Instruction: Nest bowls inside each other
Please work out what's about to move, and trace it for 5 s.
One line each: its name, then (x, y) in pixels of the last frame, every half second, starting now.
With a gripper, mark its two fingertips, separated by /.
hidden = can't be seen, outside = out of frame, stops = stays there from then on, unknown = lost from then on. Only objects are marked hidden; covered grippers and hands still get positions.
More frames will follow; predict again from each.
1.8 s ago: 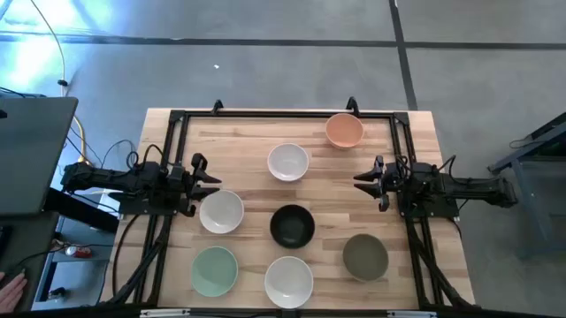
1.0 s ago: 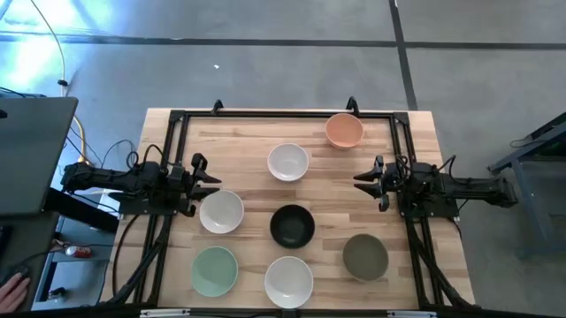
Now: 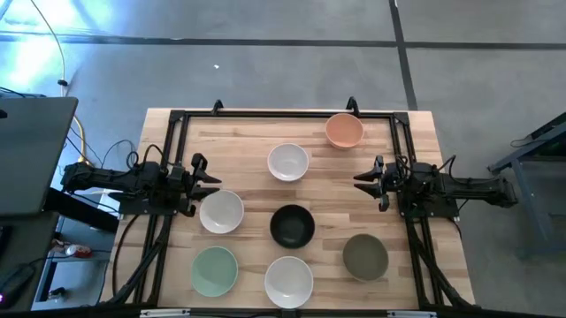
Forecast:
robot's left gripper: (222, 183)/(220, 189) (222, 183)/(220, 189) (222, 181)/(221, 187) (222, 178)/(221, 184) (222, 179)/(221, 184) (222, 179)/(221, 184) (223, 178)/(221, 183) (224, 168)/(223, 178) (237, 166)/(237, 180) (238, 159)/(239, 171) (251, 159)/(256, 166)
robot's right gripper: (354, 184)/(353, 178) (354, 184)/(353, 178) (354, 184)/(353, 178) (354, 184)/(353, 178) (354, 183)/(353, 177) (354, 182)/(354, 176) (357, 176)/(356, 170) (368, 171)/(365, 165) stops

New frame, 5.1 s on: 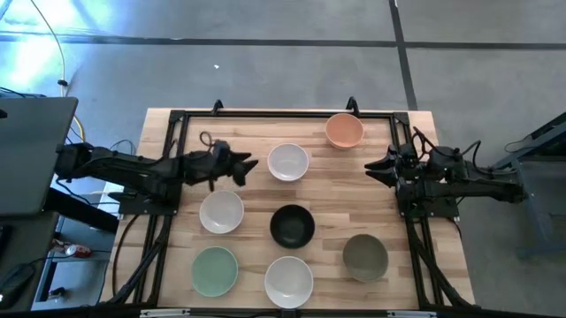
white bowl: (288, 162) (288, 162) (288, 162) (288, 162) (294, 162) (294, 162) (294, 165) (294, 169) (294, 173) (293, 167) (289, 188)
robot's left gripper: (252, 154)/(259, 160) (264, 140)/(274, 146) (268, 144)/(279, 150) (266, 156)/(276, 162) (271, 160)/(281, 165) (274, 159)/(282, 162) (275, 161)/(282, 164) (283, 169)/(283, 169) (283, 165)/(283, 165) (281, 156)/(281, 156) (281, 177)/(281, 177)

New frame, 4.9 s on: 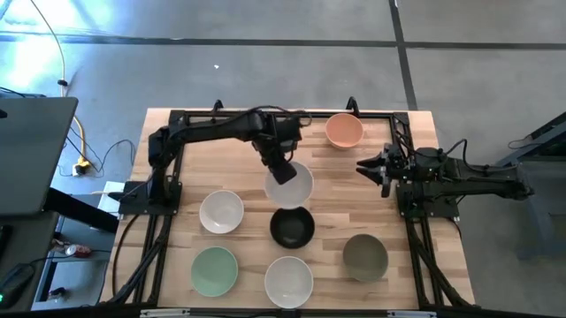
white bowl: (288, 185) (291, 204) (293, 218) stops
robot's left gripper: (280, 173)/(280, 173) (285, 189)/(285, 189) (285, 204)/(285, 204) (287, 205)/(287, 205) (287, 207)/(287, 208) (285, 202)/(288, 208) (284, 200)/(287, 206) (286, 198)/(290, 208) (287, 193)/(290, 200) (290, 197)/(290, 197) (287, 199)/(287, 199)

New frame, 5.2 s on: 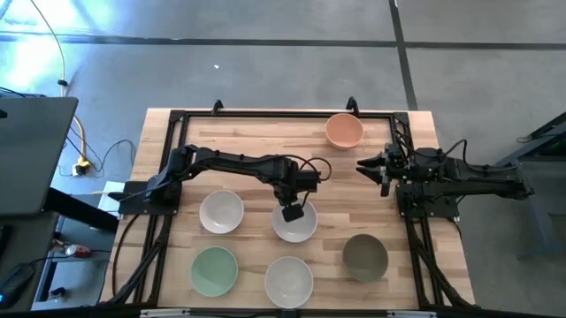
robot's left gripper: (288, 199)/(288, 199) (291, 198)/(292, 201) (290, 195)/(293, 203) (288, 179)/(291, 188) (284, 154)/(289, 163) (271, 115)/(276, 124) (260, 102)/(265, 112) stops
robot's right gripper: (355, 168)/(356, 163) (355, 168)/(356, 163) (355, 169)/(356, 163) (355, 169)/(356, 164) (367, 148)/(372, 146) (364, 143)/(368, 144) (364, 124)/(370, 126) (361, 121)/(367, 122) (361, 129)/(367, 129) (362, 128)/(368, 129) (358, 136)/(365, 136)

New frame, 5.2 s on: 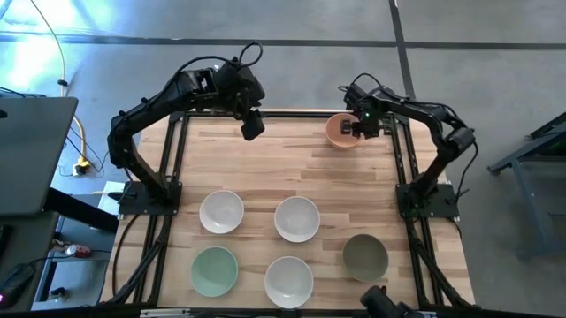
salmon pink bowl: (344, 131) (344, 133) (343, 136) (341, 138) (341, 142) (334, 145) (321, 154) (310, 169) (303, 187) (299, 199) (296, 210)
robot's left gripper: (260, 105)/(264, 115) (260, 105)/(264, 115) (261, 107)/(265, 117) (260, 107)/(264, 118) (250, 93)/(255, 103) (234, 88)/(240, 98) (222, 82)/(228, 91) (220, 81)/(227, 90) (224, 80)/(230, 89) stops
robot's right gripper: (358, 138)/(364, 138) (358, 137)/(363, 137) (359, 139)/(359, 139) (357, 140)/(357, 140) (360, 137)/(360, 137) (353, 141)/(353, 141) (340, 145)/(340, 145) (328, 162)/(328, 162) (322, 181)/(322, 181) (315, 201)/(315, 201) (316, 198)/(316, 198)

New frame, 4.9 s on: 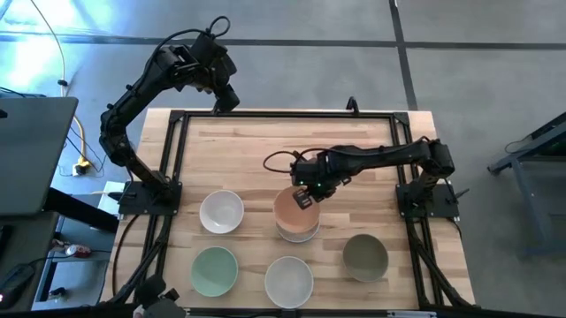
salmon pink bowl: (296, 209) (296, 214) (296, 219) stops
robot's left gripper: (227, 82)/(232, 91) (227, 82)/(232, 91) (229, 84)/(234, 93) (229, 85)/(234, 93) (229, 85)/(234, 93) (229, 85)/(234, 94) (228, 96)/(233, 105) (226, 134)/(230, 143) (219, 167)/(222, 177) (219, 183)/(222, 192) (224, 185)/(224, 195)
robot's right gripper: (316, 198)/(316, 198) (316, 202)/(316, 202) (315, 208)/(315, 208) (314, 207)/(314, 207) (311, 209)/(314, 207) (310, 209)/(313, 207) (309, 203)/(312, 200) (313, 179)/(316, 175) (339, 158)/(341, 154) (349, 157)/(351, 154) (356, 161)/(356, 158)

